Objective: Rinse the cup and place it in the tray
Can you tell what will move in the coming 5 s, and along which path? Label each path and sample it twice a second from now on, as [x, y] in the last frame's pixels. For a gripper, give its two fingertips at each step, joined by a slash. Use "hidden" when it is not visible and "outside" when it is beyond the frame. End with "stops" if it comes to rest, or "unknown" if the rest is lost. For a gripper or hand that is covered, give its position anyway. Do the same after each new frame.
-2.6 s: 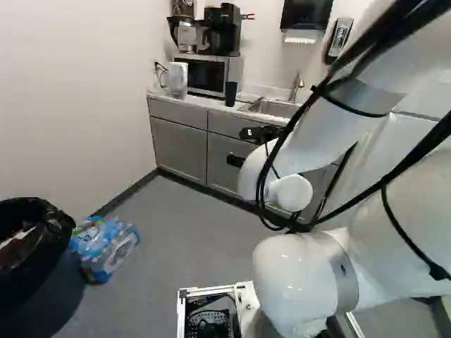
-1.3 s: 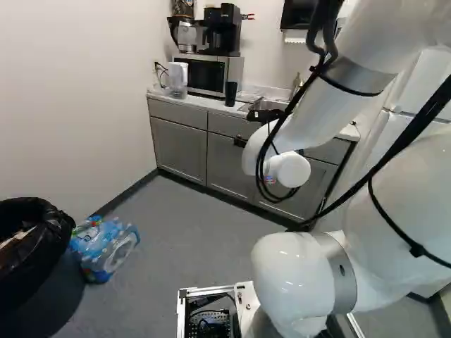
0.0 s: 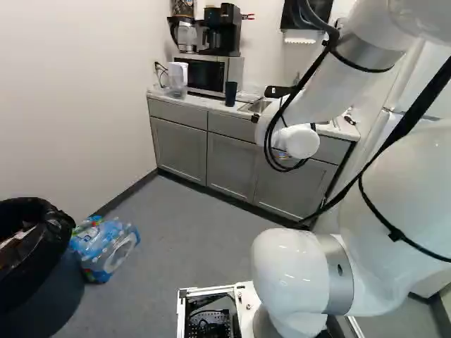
black two-finger gripper: [255, 118]/[297, 126] [262, 112]/[303, 120] [268, 107]/[308, 114] [270, 104]/[310, 110] [270, 99]/[310, 105] [271, 94]/[311, 99] [274, 88]/[313, 94] [276, 83]/[316, 88] [278, 78]/[317, 83] [279, 73]/[319, 78] [281, 68]/[320, 74]

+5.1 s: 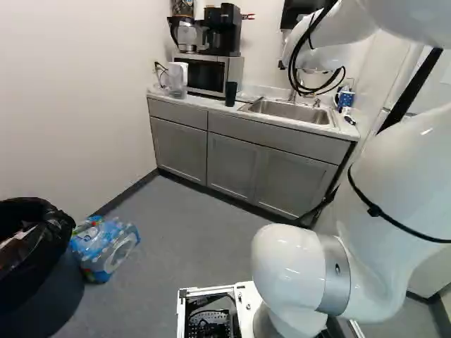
dark plastic cup: [230, 94] [229, 95] [228, 96] [226, 98] [225, 100] [224, 101] [225, 104] [225, 106] [225, 108] [223, 109] [221, 110]
metal faucet handle: [298, 77] [299, 77] [300, 78] [301, 79] [302, 79] [304, 80] [308, 81] [312, 82] [316, 83] stops

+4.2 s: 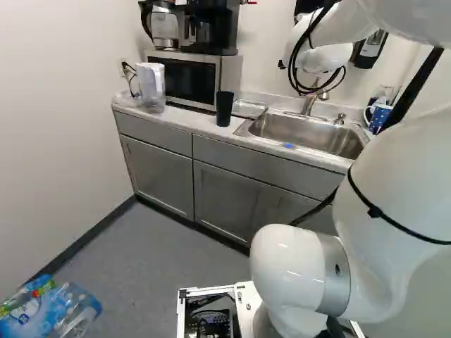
black two-finger gripper: [281, 67]/[320, 73] [281, 67]/[320, 73] [281, 67]/[320, 73] [281, 67]/[320, 73] [281, 67]/[320, 73] [281, 68]/[318, 74] [280, 70]/[317, 76] [281, 73]/[316, 79] [282, 77]/[315, 82] [283, 80]/[314, 86] [284, 81]/[315, 86]

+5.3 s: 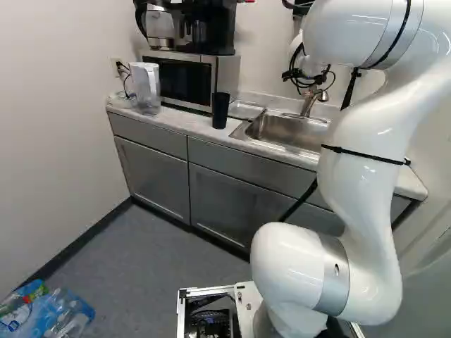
black two-finger gripper: [285, 80]/[316, 86] [285, 78]/[316, 84] [286, 76]/[317, 82] [286, 75]/[317, 80] [282, 75]/[315, 81] [279, 80]/[314, 86] [278, 89]/[314, 94] [285, 102]/[319, 107] [290, 112]/[327, 118] [289, 114]/[325, 120] [280, 114]/[316, 120]

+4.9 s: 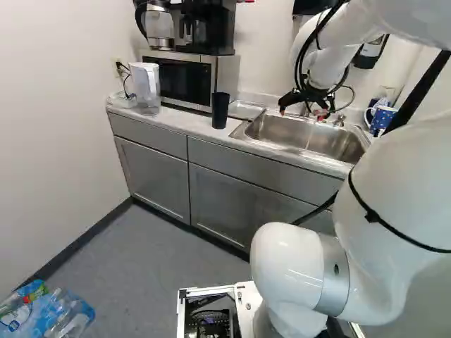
black two-finger gripper: [282, 114]/[319, 120] [271, 115]/[307, 119] [259, 114]/[294, 117] [248, 115]/[283, 115] [236, 114]/[272, 113] [224, 114]/[260, 112] [216, 112]/[249, 109] [213, 111]/[245, 108] [212, 111]/[244, 109] stops

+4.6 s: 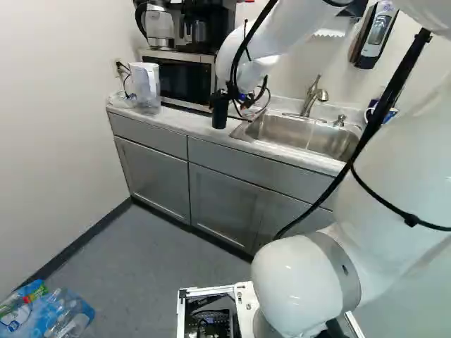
black two-finger gripper: [211, 109]/[243, 108] [210, 107]/[243, 107] [212, 105]/[243, 106] [214, 103]/[244, 105] [213, 104]/[243, 107] [208, 108]/[240, 112] [206, 112]/[238, 115] [206, 113]/[237, 117] [206, 113]/[237, 116] [205, 112]/[235, 115] [209, 111]/[233, 114]

